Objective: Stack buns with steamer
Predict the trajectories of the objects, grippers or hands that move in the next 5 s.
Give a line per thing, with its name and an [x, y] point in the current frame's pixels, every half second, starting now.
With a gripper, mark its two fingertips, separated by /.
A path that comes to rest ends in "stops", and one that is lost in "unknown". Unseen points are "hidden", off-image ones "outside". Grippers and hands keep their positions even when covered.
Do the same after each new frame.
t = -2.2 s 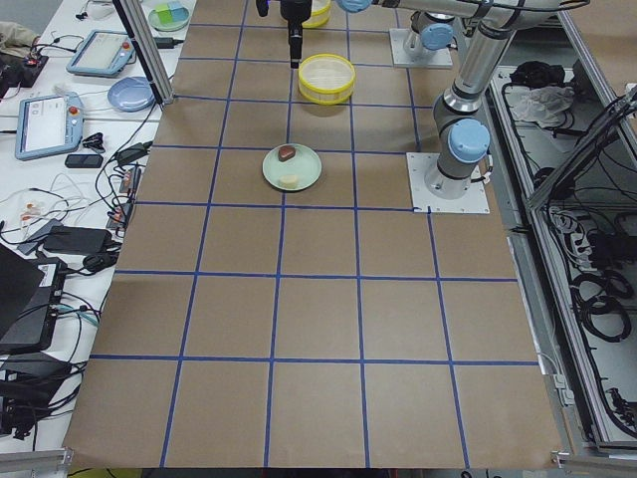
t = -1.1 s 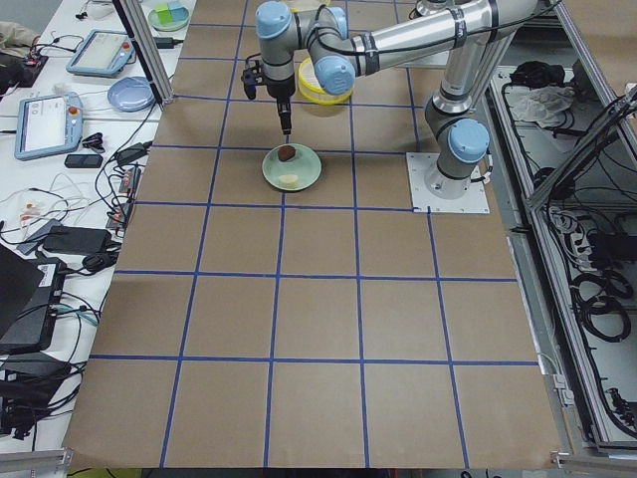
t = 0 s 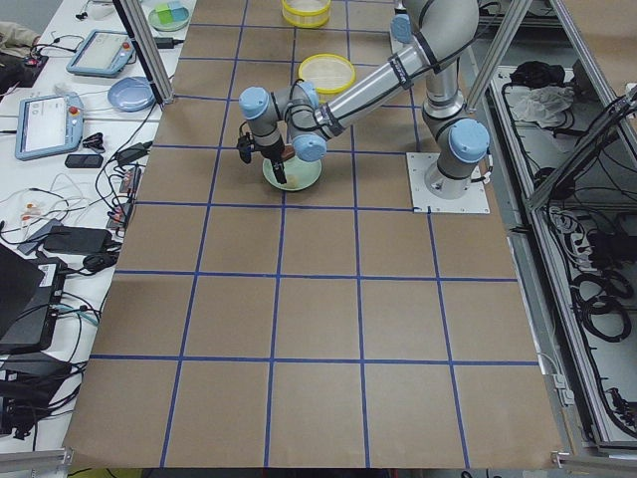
pale yellow bun: [289, 180] [289, 180] [289, 180] [288, 179] [282, 172] [278, 156] [292, 121] [306, 86] [310, 78] stops
brown bun: [287, 153] [287, 152] [288, 151] hidden hidden [307, 155] stops
robot's left gripper: [285, 183]/[281, 162] [287, 187]/[283, 168] [285, 186]/[283, 174] [284, 183]/[284, 179] [275, 178]/[274, 175] [268, 162]/[267, 158] [275, 121]/[275, 118] [294, 88]/[293, 85] [311, 77]/[310, 75] [317, 78]/[311, 67] [308, 79]/[301, 63]

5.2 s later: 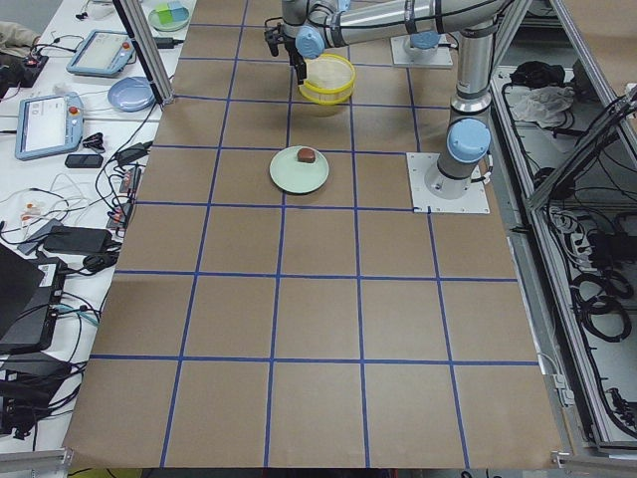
brown bun: [307, 155] [307, 155] [307, 155] [307, 155] [307, 155] [306, 155] [304, 154] [295, 139] [296, 110] [312, 64] [314, 57]
robot's left gripper: [301, 85]/[293, 68] [291, 134]/[287, 116] [297, 162]/[293, 145] [301, 165]/[297, 147] [304, 161]/[300, 142] [304, 160]/[302, 147] [302, 155]/[302, 153] [290, 144]/[289, 143] [292, 106]/[292, 105] [311, 57]/[311, 56] [317, 52]/[316, 51]
robot's right gripper: outside [321, 26]/[321, 24] [321, 42]/[321, 41] [323, 47]/[322, 45] [323, 50]/[323, 49] [323, 52]/[322, 49] [312, 37]/[310, 25] outside outside outside outside

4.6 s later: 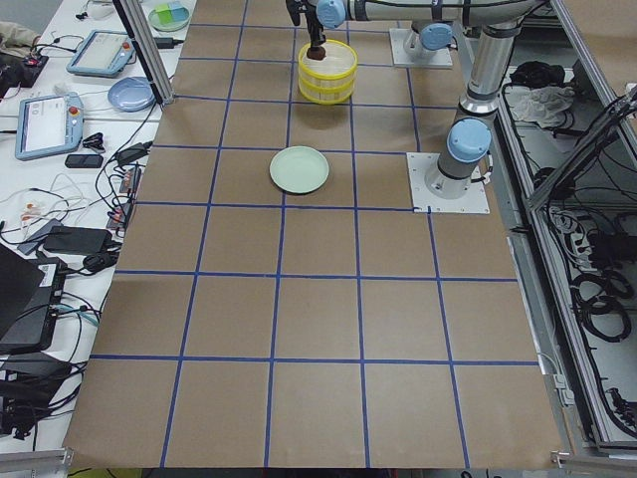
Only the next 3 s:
robot's left gripper: [314, 52]/[313, 51] [319, 55]/[317, 51] [322, 57]/[315, 42] [301, 64]/[297, 45] [291, 69]/[288, 48] [294, 61]/[291, 41] [297, 64]/[294, 44]

